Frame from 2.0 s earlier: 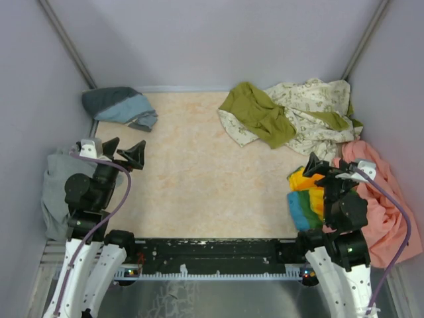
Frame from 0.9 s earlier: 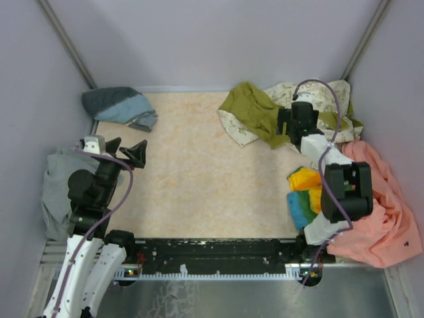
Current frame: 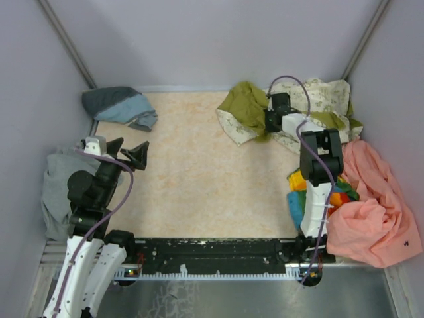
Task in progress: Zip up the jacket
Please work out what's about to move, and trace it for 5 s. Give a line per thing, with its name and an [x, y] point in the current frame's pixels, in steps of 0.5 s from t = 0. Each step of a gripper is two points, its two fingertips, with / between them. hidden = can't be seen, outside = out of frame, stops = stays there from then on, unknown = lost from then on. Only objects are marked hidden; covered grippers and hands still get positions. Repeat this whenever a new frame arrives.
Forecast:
cream printed jacket with green lining: [293, 116] [274, 122] [240, 135] [237, 136] [209, 160] [208, 162] [207, 162] [210, 153] stops
robot's left gripper: [124, 138]/[146, 141] [125, 138]/[147, 142] [128, 138]/[150, 142] [156, 152]/[171, 150] [151, 167]/[166, 157] [149, 171]/[166, 161] [155, 159]/[167, 153] [178, 121]/[190, 124] [185, 128]/[201, 133] [193, 157]/[202, 161] [204, 153]/[204, 153]
robot's right gripper: [266, 131]/[266, 131] [173, 138]/[175, 137] [210, 137]/[226, 128] [242, 164]/[248, 162] [176, 198]/[182, 193] [220, 161]/[233, 153] [231, 184]/[243, 178] [214, 200]/[225, 193] [227, 176]/[240, 170] [238, 182]/[252, 177] [239, 178]/[253, 174]

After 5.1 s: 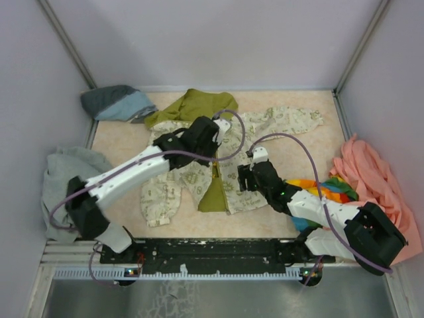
robot's left gripper: [208, 156]/[209, 156] [199, 191]/[213, 204] [169, 182]/[188, 180] [167, 178]/[181, 174] [173, 173]/[173, 173] [156, 158]/[156, 158] [139, 171]/[146, 167] [171, 175]/[183, 172] [168, 188]/[182, 183] [157, 188]/[172, 182] [166, 179]/[181, 174]
robot's right gripper: [239, 178]/[253, 174] [232, 182]/[245, 176] [204, 180]/[214, 172] [189, 183]/[196, 173] [194, 179]/[194, 179] [214, 181]/[214, 181] [225, 210]/[234, 205] [212, 196]/[221, 191] [204, 198]/[204, 198] [209, 212]/[213, 210] [212, 195]/[221, 189]

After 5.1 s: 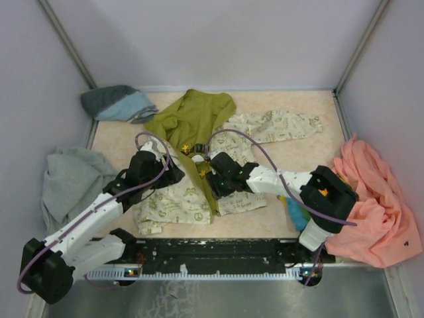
robot's left gripper: [169, 178]/[183, 173] [182, 181]/[194, 178] [188, 181]/[199, 178] [190, 182]/[201, 180] [190, 185]/[200, 183] [201, 186]/[209, 186] [211, 182]/[218, 187] [219, 181]/[224, 188] [220, 183]/[225, 187] [223, 185]/[223, 185] [221, 175]/[221, 175]
robot's right gripper: [213, 196]/[222, 191] [212, 194]/[221, 190] [219, 186]/[220, 186] [214, 190]/[220, 187] [216, 191]/[217, 190] [214, 177]/[214, 177] [218, 173]/[218, 173] [216, 174]/[216, 174] [215, 174]/[216, 174] [217, 175]/[221, 172] [218, 186]/[227, 178]

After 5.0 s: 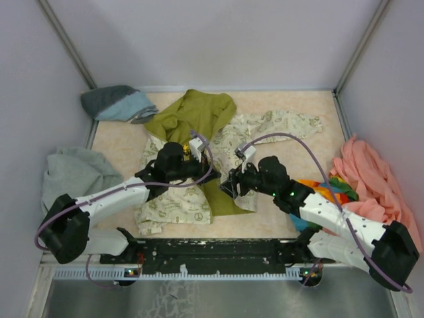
robot's left gripper: [221, 175]/[221, 175] [218, 179]/[218, 179] [219, 180]/[219, 180] [219, 181]/[219, 181] [209, 176]/[216, 182] [209, 182]/[215, 188] [215, 183]/[217, 185] [216, 185]/[216, 185] [213, 186]/[216, 188] [200, 200]/[208, 200] [199, 211]/[211, 213]
robot's right gripper: [218, 186]/[227, 178] [219, 190]/[224, 186] [218, 192]/[221, 190] [218, 192]/[218, 192] [216, 183]/[216, 183] [218, 181]/[218, 181] [217, 181]/[217, 181] [218, 181]/[218, 181] [218, 182]/[218, 182] [226, 182]/[226, 182] [232, 179]/[232, 179]

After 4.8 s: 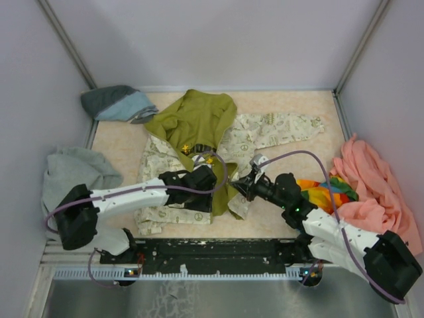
robot's left gripper: [199, 208]/[211, 210] [199, 213]/[208, 215] [200, 215]/[210, 217] [200, 219]/[209, 221] [203, 219]/[204, 219] [195, 216]/[195, 216] [194, 199]/[194, 199] [195, 188]/[195, 188] [201, 182]/[201, 182] [204, 183]/[204, 183] [205, 185]/[205, 185]
robot's right gripper: [231, 181]/[231, 181] [234, 179]/[234, 179] [234, 180]/[234, 180] [234, 181]/[234, 181] [234, 182]/[234, 182] [235, 182]/[235, 182] [232, 185]/[232, 185] [223, 195]/[223, 195] [217, 196]/[217, 196] stops

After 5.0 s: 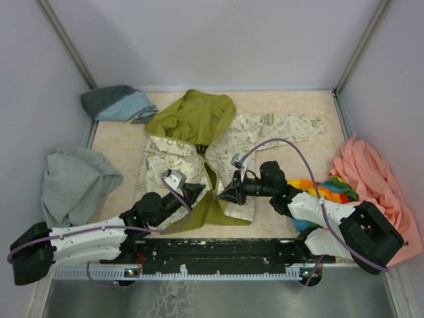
robot's left gripper: [205, 185]/[205, 185] [205, 186]/[205, 186] [205, 186]/[205, 186] [206, 187]/[206, 187] [208, 191]/[208, 191] [209, 197]/[209, 197] [212, 201]/[212, 201] [207, 197]/[207, 197] [208, 195]/[208, 195] [209, 198]/[209, 198] [210, 200]/[210, 200]

